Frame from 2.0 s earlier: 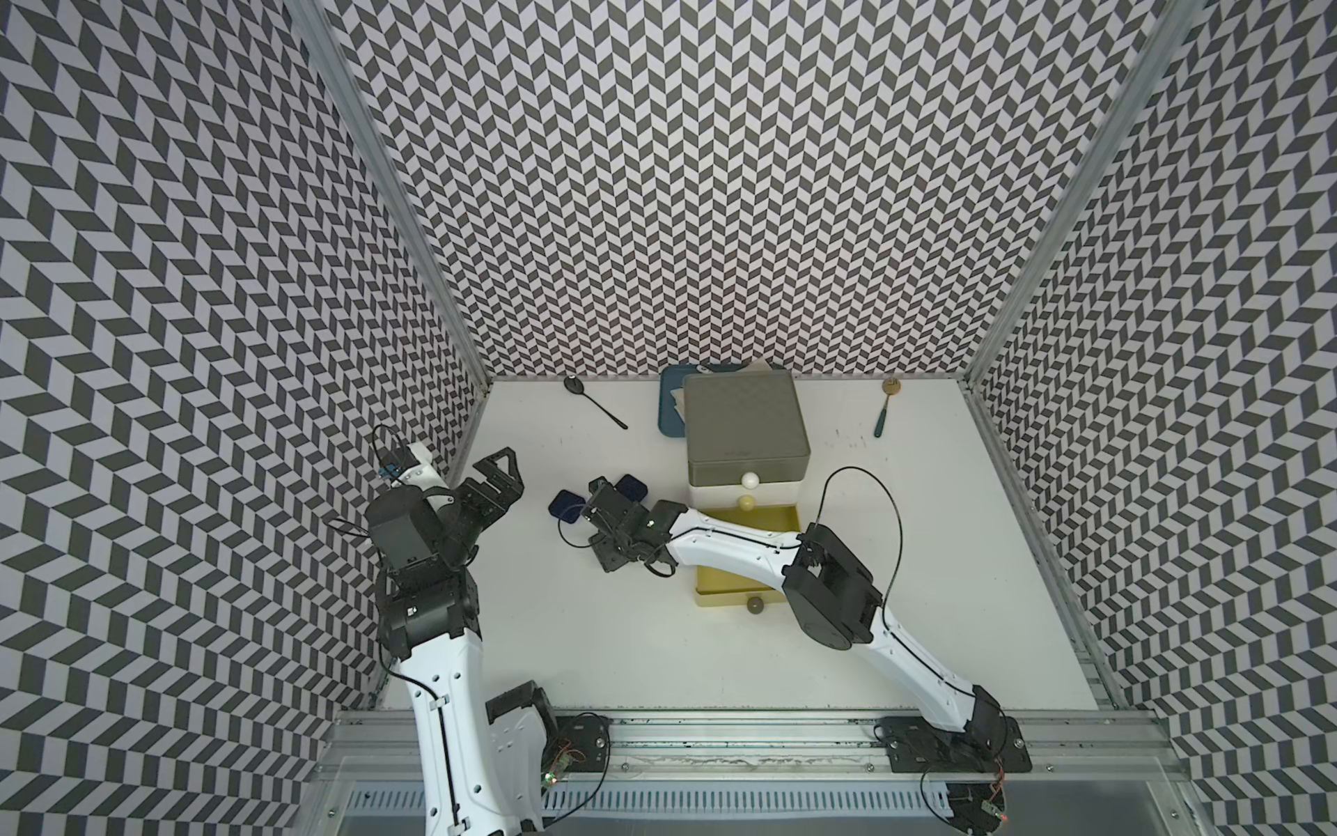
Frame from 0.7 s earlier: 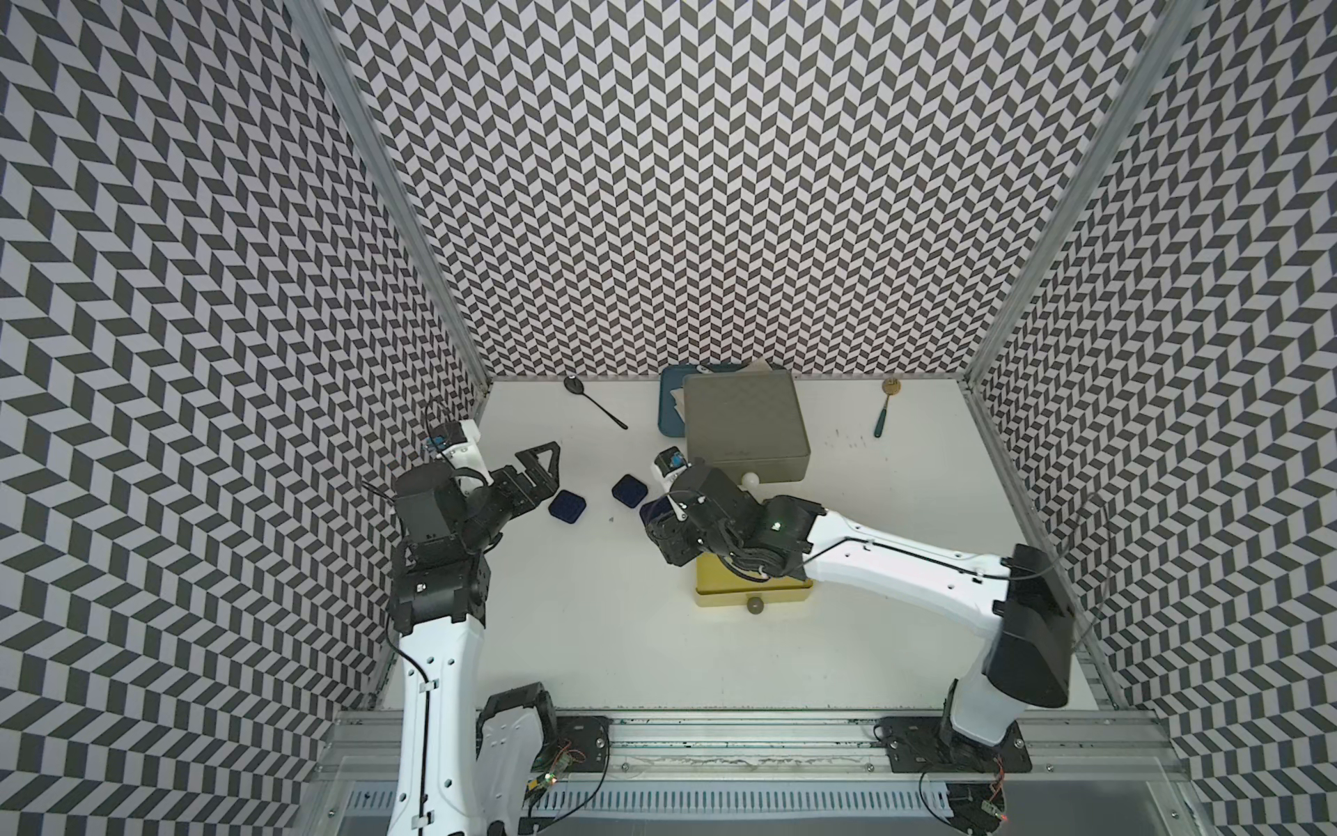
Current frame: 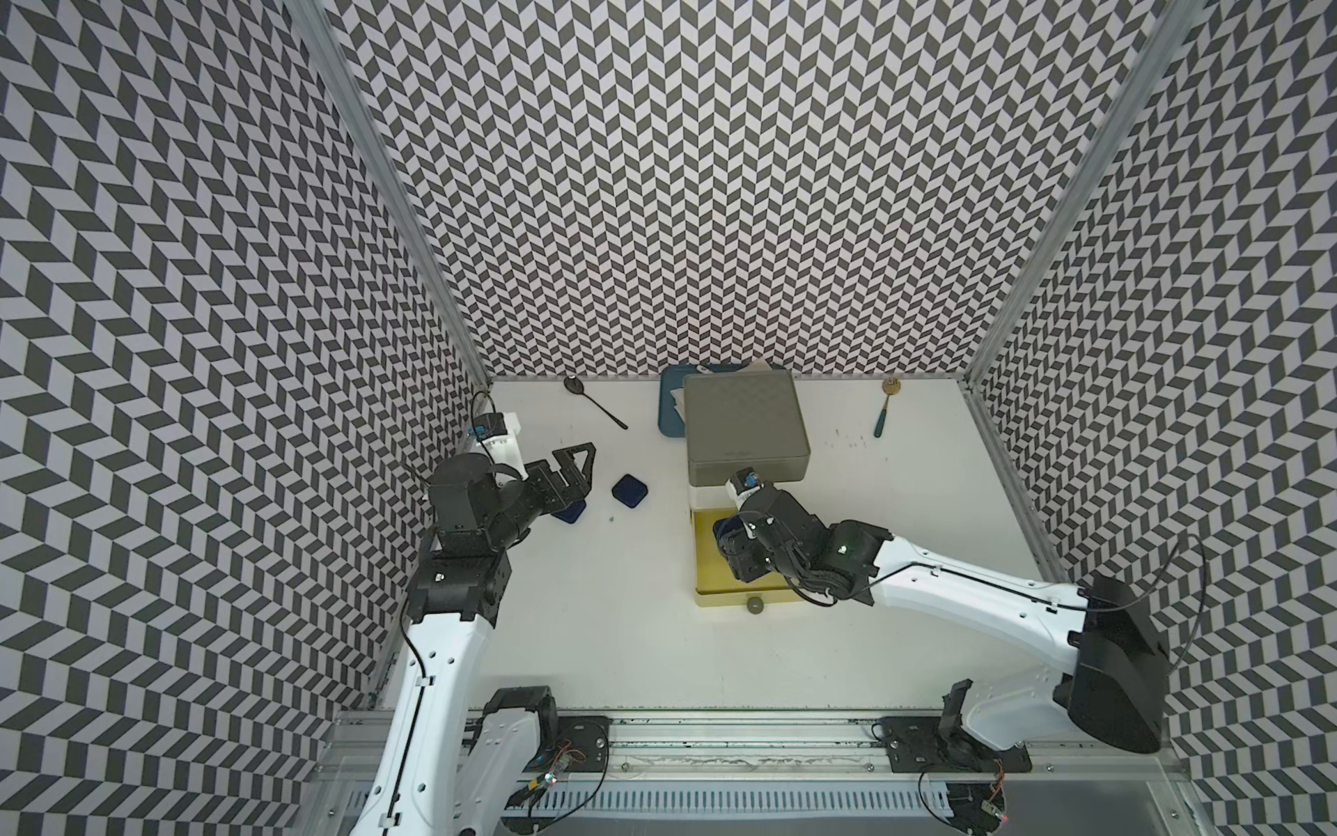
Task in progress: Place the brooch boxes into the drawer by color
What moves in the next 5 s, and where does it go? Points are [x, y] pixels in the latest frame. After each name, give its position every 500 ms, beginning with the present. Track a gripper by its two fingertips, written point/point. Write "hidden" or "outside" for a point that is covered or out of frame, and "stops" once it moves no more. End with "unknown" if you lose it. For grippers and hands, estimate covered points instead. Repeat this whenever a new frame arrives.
dark blue brooch box: [729, 533] [728, 545] [727, 555] stops
robot's left gripper: [548, 462]/[593, 447] [545, 462]/[591, 446] [544, 463]/[590, 447] [544, 464]/[590, 448] [544, 464]/[590, 448] [542, 465]/[588, 448] [541, 483]/[584, 460] [522, 501]/[560, 471] [531, 523]/[564, 492] [542, 515]/[573, 484] [547, 517]/[577, 488]
robot's right gripper: [721, 544]/[749, 532] [715, 547]/[743, 539] [717, 558]/[745, 553] [715, 563]/[745, 557] [709, 563]/[747, 556] [701, 557]/[742, 548] [718, 546]/[759, 536] [732, 543]/[773, 527] [735, 550]/[777, 532] [746, 542]/[788, 526] [762, 533]/[803, 520]

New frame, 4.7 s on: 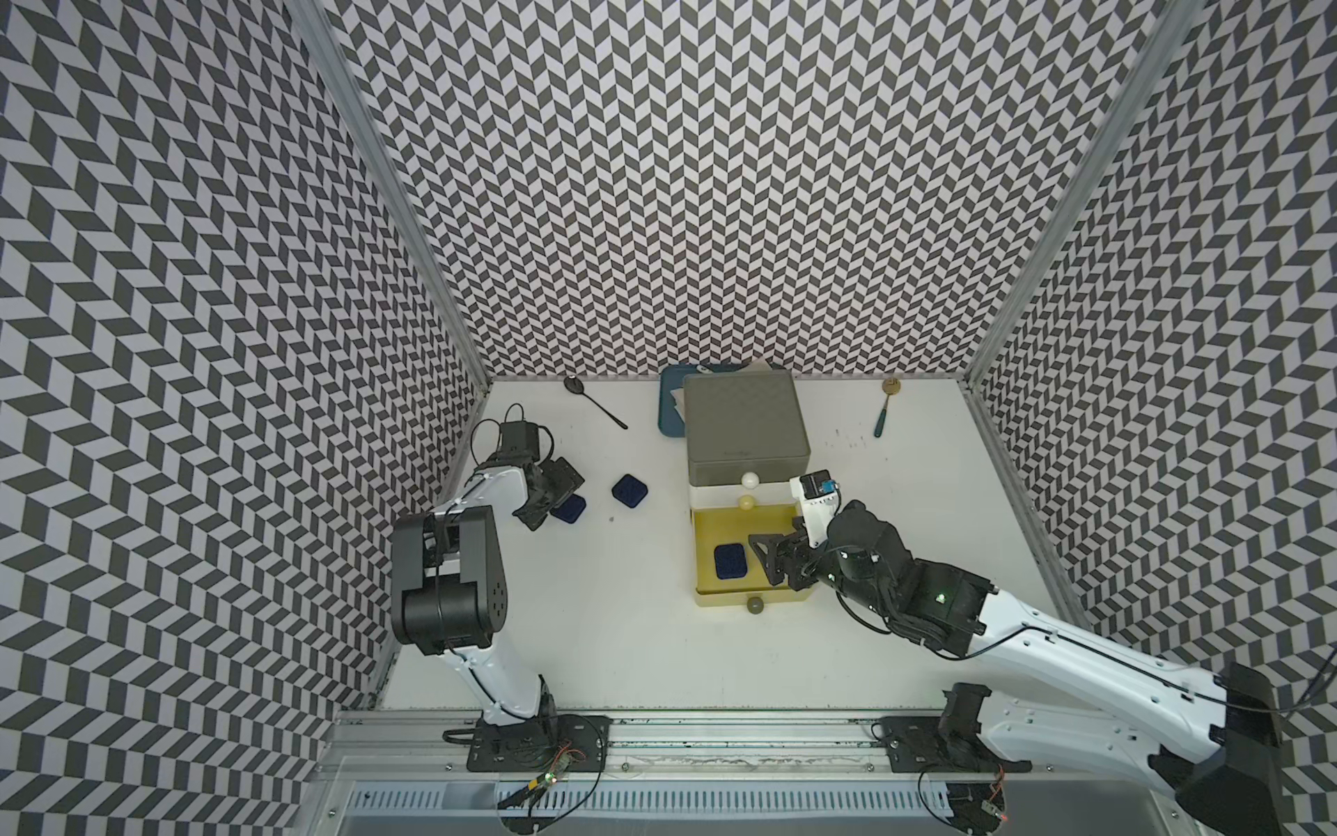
dark blue brooch box: [566, 506] [566, 506] [572, 506] [579, 504] [603, 472] [651, 471] [679, 479] [691, 485] [689, 485] [691, 485] [708, 484]
robot's left gripper: [546, 513]/[576, 482] [549, 514]/[577, 486] [555, 510]/[576, 490] [561, 506]/[583, 488] [577, 464]/[602, 449] [633, 460]/[660, 453] [665, 470]/[691, 468] [671, 473]/[696, 472] [673, 476]/[699, 475] [673, 474]/[699, 473] [662, 474]/[708, 472]
robot's right gripper: [750, 538]/[793, 522] [763, 533]/[805, 519] [765, 532]/[806, 518] [765, 533]/[806, 519] [753, 545]/[790, 527] [722, 545]/[745, 518] [707, 518]/[732, 495] [696, 510]/[718, 494] [694, 501]/[710, 490] stops

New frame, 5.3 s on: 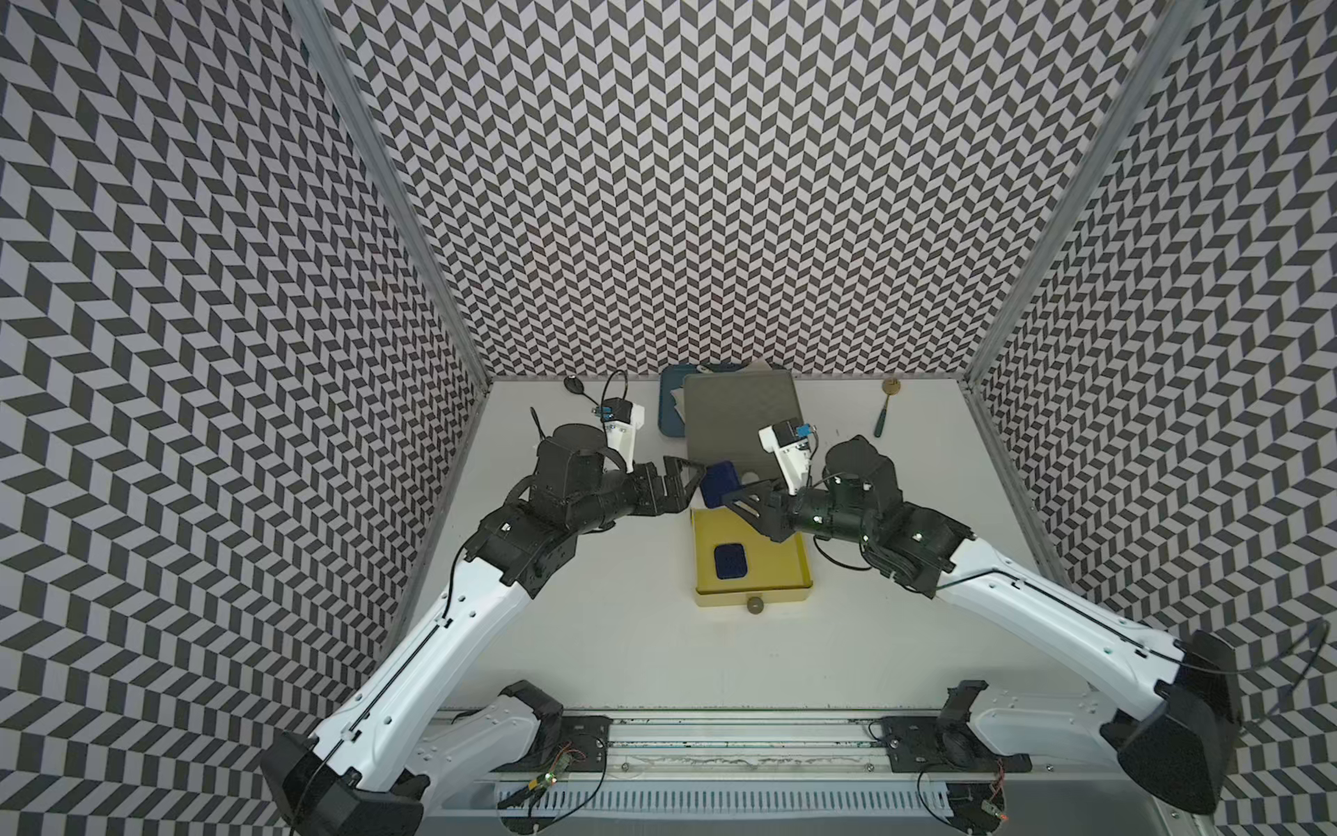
dark blue brooch box: [719, 483] [775, 552] [767, 560] [763, 556] [763, 557] [767, 562] stops
robot's left gripper: [657, 471]/[704, 469] [653, 469]/[701, 466] [651, 472]/[700, 468] [650, 473]/[699, 470] [645, 471]/[694, 468] [642, 474]/[692, 471] [640, 475]/[690, 472] [639, 474]/[688, 472] [638, 474]/[688, 472] [636, 474]/[686, 470] [568, 476]/[616, 455]
robot's right gripper: [725, 498]/[733, 494] [780, 565]/[789, 562] [771, 571]/[781, 570] [767, 566]/[777, 565] [764, 562]/[774, 561] [760, 562]/[783, 560] [770, 553]/[772, 553] [763, 561]/[765, 561] [773, 558]/[774, 557] [785, 550]/[790, 549] [790, 496]/[825, 491]

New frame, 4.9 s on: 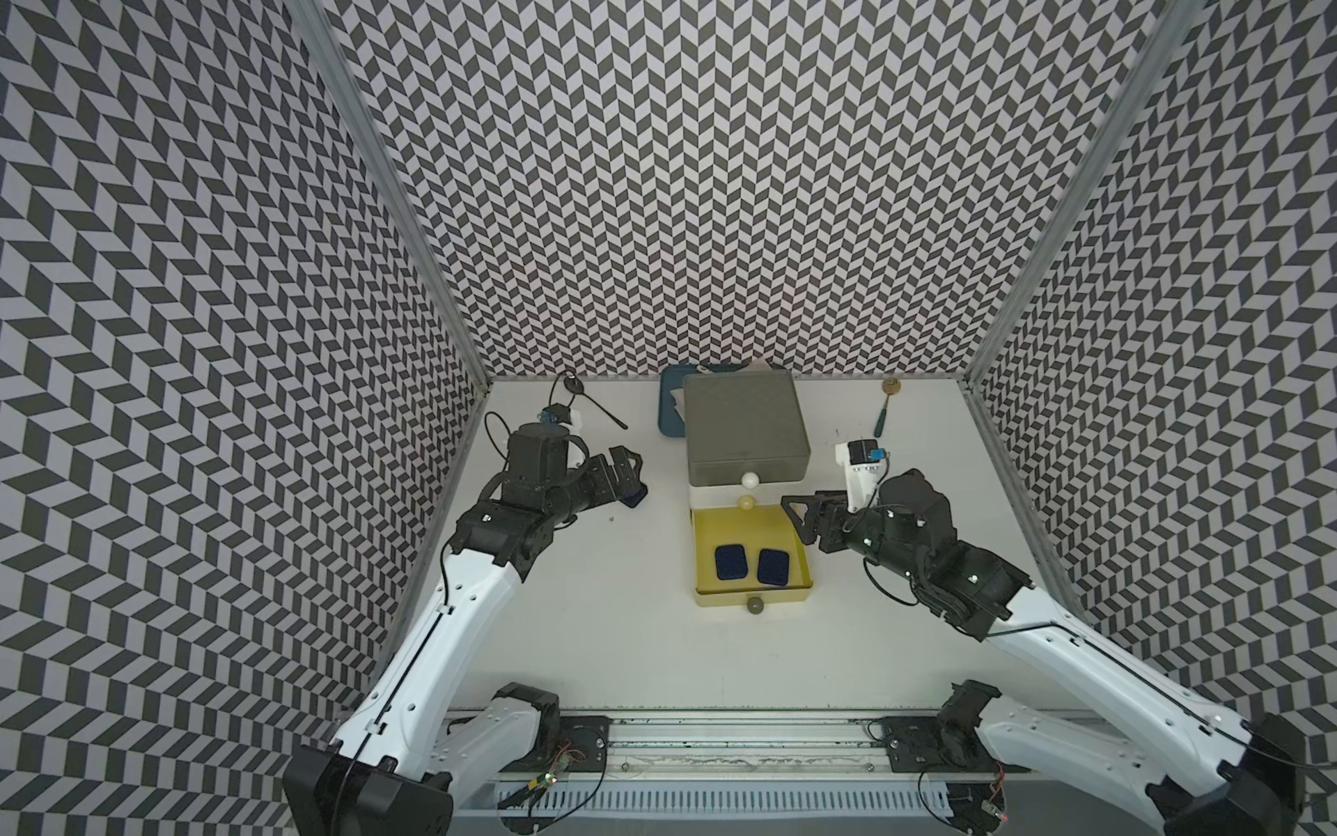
robot's left gripper: [590, 476]/[639, 459] [572, 497]/[617, 474] [583, 497]/[618, 469] [599, 490]/[628, 461] [610, 493]/[638, 468] [618, 489]/[640, 473] [610, 496]/[631, 484] [608, 489]/[643, 472] [616, 497]/[653, 485] stops
robot's right gripper: [783, 500]/[815, 495] [797, 497]/[835, 493] [801, 502]/[844, 497] [813, 504]/[860, 497] [823, 501]/[871, 496] [827, 500]/[874, 494] [825, 501]/[871, 495] stops

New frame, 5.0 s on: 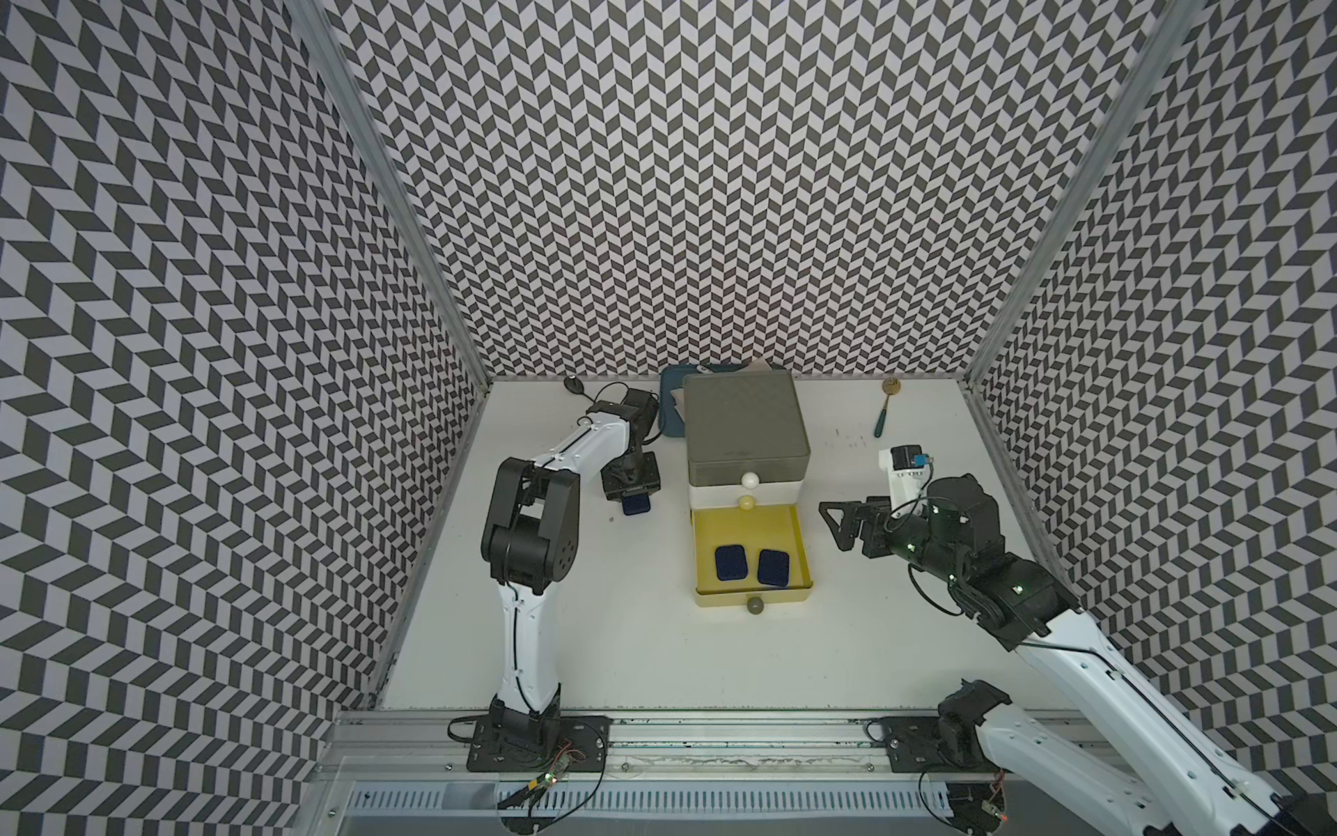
dark blue brooch box: [635, 500] [640, 466] [662, 442] [683, 451] [692, 452] [702, 453] [721, 458] [765, 490] [780, 535] stops
robot's left gripper: [622, 498]/[649, 493] [624, 456]/[652, 448] [653, 442]/[681, 433] [664, 453]/[691, 446] [679, 457]/[707, 450] [687, 458]/[716, 452] [673, 456]/[725, 445] [656, 445]/[711, 432] [626, 448]/[677, 432] stops
robot's right gripper: [820, 507]/[865, 502] [808, 511]/[846, 502] [751, 491]/[782, 473] [713, 479]/[747, 465] [694, 475]/[728, 461] [703, 469]/[719, 463] [711, 470]/[723, 466] [783, 499]/[791, 497] [781, 543]/[789, 545] [775, 544]/[783, 546] [769, 539]/[778, 541]

